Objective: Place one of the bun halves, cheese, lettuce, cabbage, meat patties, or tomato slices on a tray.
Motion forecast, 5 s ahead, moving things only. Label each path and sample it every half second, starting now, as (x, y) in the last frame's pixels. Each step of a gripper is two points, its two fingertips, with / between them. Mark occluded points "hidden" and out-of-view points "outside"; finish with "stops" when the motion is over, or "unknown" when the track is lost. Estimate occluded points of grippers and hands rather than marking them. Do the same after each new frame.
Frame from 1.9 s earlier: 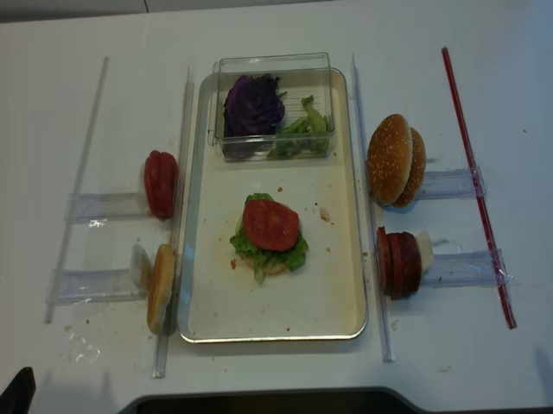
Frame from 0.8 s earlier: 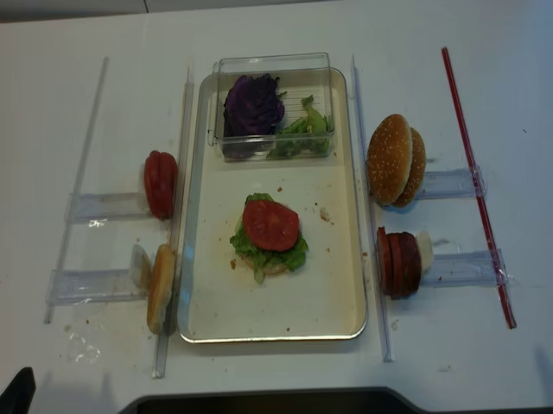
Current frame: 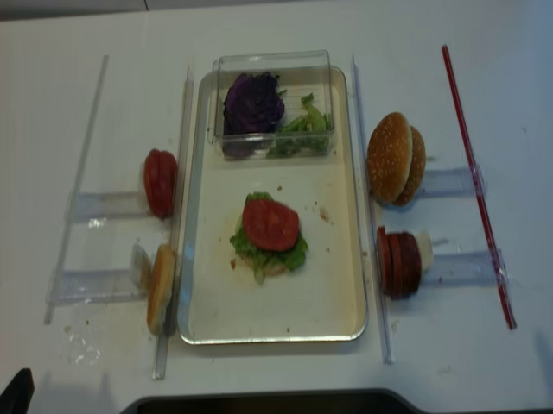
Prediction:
right gripper: outside outside (490, 229)/(500, 233) (460, 232)/(480, 232) (411, 238)/(447, 232) (363, 238)/(410, 226) (351, 238)/(397, 226) (349, 244)/(395, 232) (347, 253)/(391, 242) (347, 251)/(390, 242) (353, 246)/(391, 242)

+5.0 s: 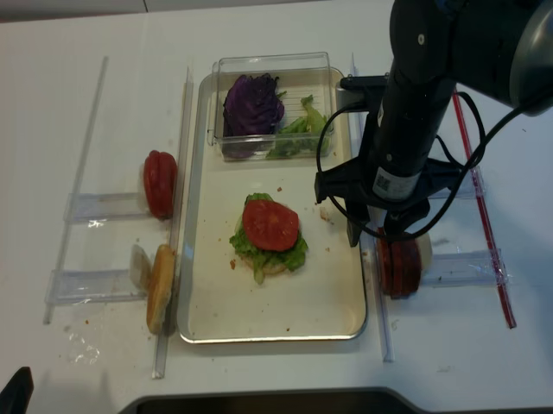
round pink meat slice: (385, 261) (382, 261) (383, 261) (387, 260) (387, 260) (387, 250) (383, 234) (340, 208) (306, 195) (304, 178) (292, 179)
right gripper: (353, 246)/(391, 242) (350, 253)/(386, 250) (363, 250)/(388, 248) (380, 244)/(389, 243) (380, 242)/(389, 241) (385, 228)/(394, 227) (382, 213)/(390, 211) (338, 190)/(346, 189) (305, 180)/(313, 179) (303, 158)/(310, 161) (292, 157)/(298, 161)

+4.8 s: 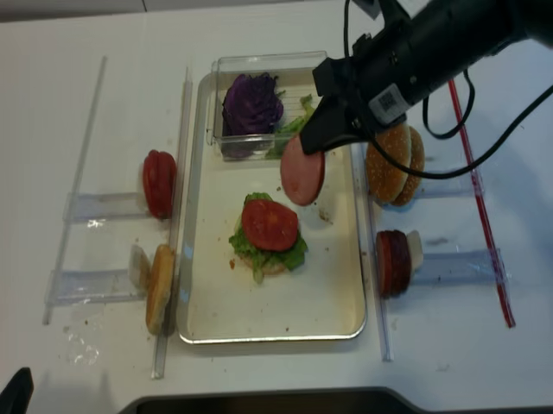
round pink meat slice: (302, 169) (281, 189) (259, 210) (262, 225) (263, 221) (265, 219) (269, 219) stops
right gripper: (302, 148)/(308, 152) (282, 167)/(288, 172) (261, 187)/(267, 192) (264, 202)/(270, 207) (265, 200)/(271, 205) (258, 195)/(279, 206) (251, 192)/(288, 209) (252, 193)/(290, 211) (253, 195)/(291, 214) (264, 189)/(297, 213) (265, 177)/(297, 204)

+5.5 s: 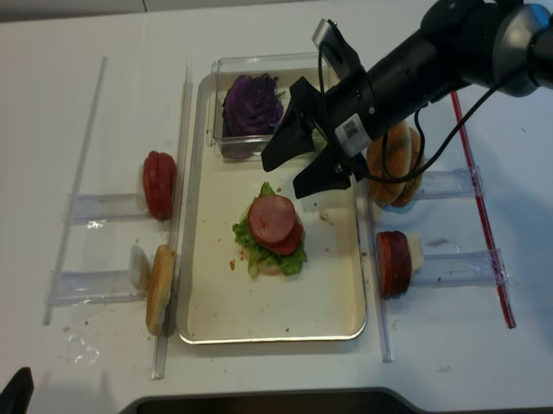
right gripper: (264, 165)/(296, 192) (294, 148)/(328, 164) (324, 132)/(361, 136) (354, 115)/(393, 107) (413, 104)/(452, 91) (457, 143)/(498, 131) (515, 150)/(551, 144) outside outside outside outside

